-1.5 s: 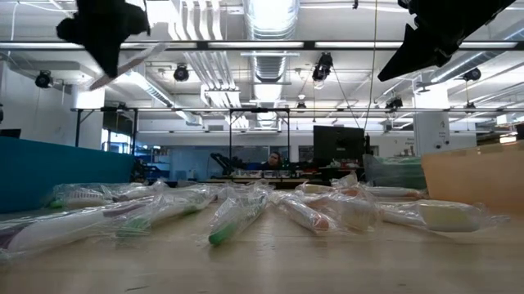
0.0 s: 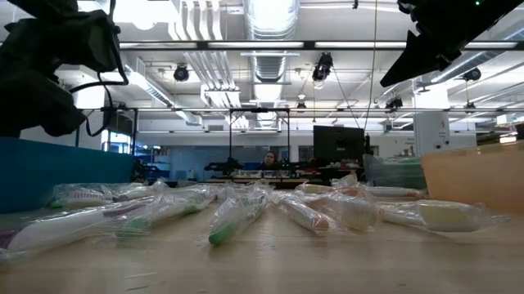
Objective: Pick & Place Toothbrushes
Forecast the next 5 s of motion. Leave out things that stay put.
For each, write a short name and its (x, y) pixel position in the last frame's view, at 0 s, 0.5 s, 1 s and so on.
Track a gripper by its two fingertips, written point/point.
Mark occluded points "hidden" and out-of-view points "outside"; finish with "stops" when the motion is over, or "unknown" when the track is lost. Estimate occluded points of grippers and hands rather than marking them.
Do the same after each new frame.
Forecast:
robot's left gripper: outside outside outside (121, 98)/(129, 92) (212, 56)/(218, 48) (231, 79)/(238, 73) (207, 129)/(213, 131) (206, 161)/(210, 166) (214, 170)/(218, 173) (210, 172)/(215, 176) (204, 187)/(209, 191)
robot's right gripper: (382, 85)/(382, 85) (382, 85)/(382, 85) (382, 85)/(382, 85) (382, 85)/(382, 85) (381, 85)/(381, 85) (368, 81)/(368, 81) (368, 84)/(368, 84) (371, 90)/(371, 90) (377, 103)/(377, 103) stops

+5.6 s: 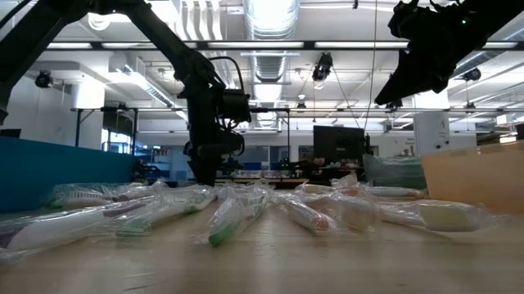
wrapped white and grey toothbrush: (212, 187) (212, 187) (208, 185) (235, 140) (258, 96) (267, 64) (273, 32) (295, 22) (326, 24) (350, 25) (349, 25)
robot's left gripper: (200, 193)/(205, 195) (201, 194)/(203, 195) (197, 188)/(198, 188) (224, 142)/(225, 142) (249, 109)/(250, 108) (266, 91)/(266, 90) (271, 48)/(271, 46) (290, 37)/(290, 35) (331, 32)/(331, 30) (350, 29)/(351, 27) (350, 32)/(351, 29)
robot's right gripper: (377, 103)/(377, 103) (377, 103)/(377, 103) (377, 104)/(377, 104) (377, 104)/(377, 104) (378, 104)/(378, 104) (376, 103)/(376, 103) (348, 61)/(348, 61) (341, 19)/(340, 27) (344, 4)/(340, 22) (344, 8)/(340, 21) (342, 14)/(342, 15)

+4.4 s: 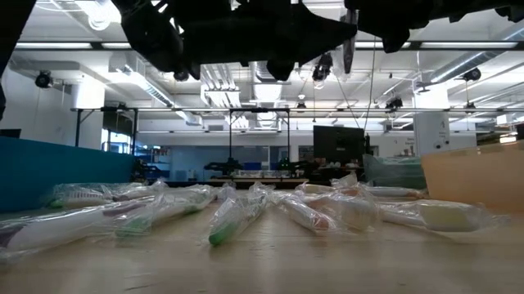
wrapped white and grey toothbrush: (350, 24) (349, 25) (349, 25) (348, 26) (349, 26) (350, 27) (373, 32) (401, 38) (457, 57) (497, 84) hidden
robot's left gripper: (350, 31)/(351, 29) (350, 31)/(351, 29) (350, 32)/(351, 29) (346, 43)/(353, 29) (334, 58)/(341, 48) (265, 78)/(275, 77) (207, 88)/(219, 91) (204, 95)/(216, 100) stops
robot's right gripper: (344, 6)/(340, 22) (342, 14)/(342, 15) (342, 15)/(342, 16) (342, 17)/(342, 18) (343, 20)/(343, 21) (343, 20)/(343, 21) (342, 25)/(342, 26) (397, 45)/(398, 46) (469, 68)/(470, 69) outside outside

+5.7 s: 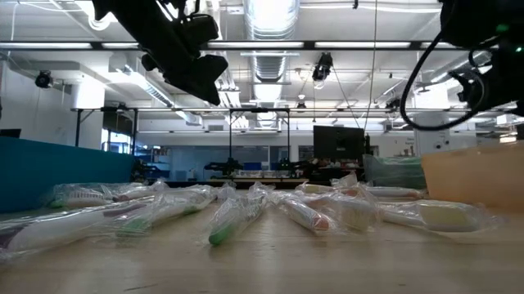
wrapped green and white toothbrush: (164, 213) (164, 213) (164, 213) (164, 213) (164, 213) (164, 213) (164, 213) (157, 216) (159, 215) (162, 214) (185, 190)
robot's left gripper: (207, 97)/(218, 101) (207, 97)/(218, 101) (208, 100)/(219, 104) (254, 93)/(256, 88) (234, 113)/(231, 100) (196, 124)/(196, 109) (190, 169)/(200, 161) (186, 199)/(198, 195) (206, 196)/(214, 192) (212, 192)/(212, 192) (222, 164)/(223, 164)
robot's right gripper: outside outside outside (521, 146)/outside (408, 101)/(415, 104) (389, 89)/(394, 92) (387, 88)/(394, 93) (387, 88)/(395, 93) (388, 90)/(395, 94) (393, 98)/(397, 100) (393, 100)/(395, 101)

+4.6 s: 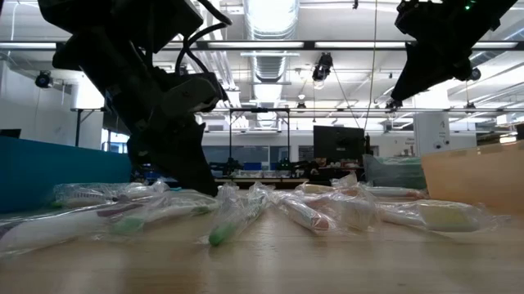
wrapped green and white toothbrush: (162, 214) (191, 185) (219, 157) (235, 144) (237, 143) (234, 142) (237, 141) (239, 138) (282, 112) (334, 94) (367, 103)
robot's left gripper: (212, 192)/(212, 192) (226, 149)/(226, 149) (238, 108)/(238, 108) (249, 99)/(249, 99) (252, 95)/(252, 95) (253, 93)/(253, 93) (254, 91)/(254, 91) (250, 95)/(253, 90) (235, 108)/(244, 104) (252, 102)/(259, 94) (271, 90)/(271, 75)
robot's right gripper: (394, 99)/(397, 100) (393, 100)/(395, 101) (359, 91)/(362, 96) (340, 90)/(341, 104) (270, 102)/(279, 118) (249, 110)/(259, 124) (252, 117)/(254, 120) (253, 118)/(254, 118) (287, 93)/(287, 93) (335, 70)/(336, 70) (377, 79)/(377, 79)

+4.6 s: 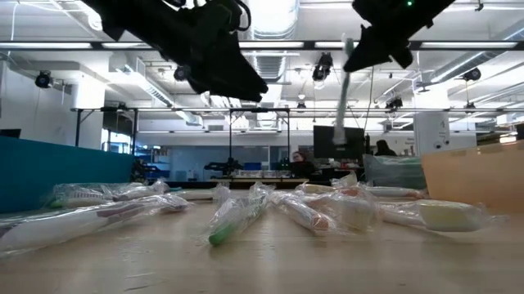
wrapped green and white toothbrush: (344, 91) (373, 106) (401, 120) (418, 133) (413, 145) (409, 162) (407, 166) stops
robot's left gripper: (258, 98)/(265, 90) (273, 86)/(270, 70) (272, 87)/(270, 74) (271, 91)/(268, 78) (270, 94)/(267, 82) (268, 96)/(266, 84) (268, 97)/(266, 86) (268, 98)/(266, 87) (267, 100)/(266, 90) stops
robot's right gripper: (345, 71)/(345, 71) (384, 83)/(385, 83) (394, 106)/(394, 106) (401, 126)/(401, 126) (401, 142)/(401, 142) (407, 157)/(407, 157) (402, 161)/(405, 160) (386, 146)/(392, 146) (373, 143)/(373, 144) (375, 145)/(375, 145) (388, 166)/(388, 166)

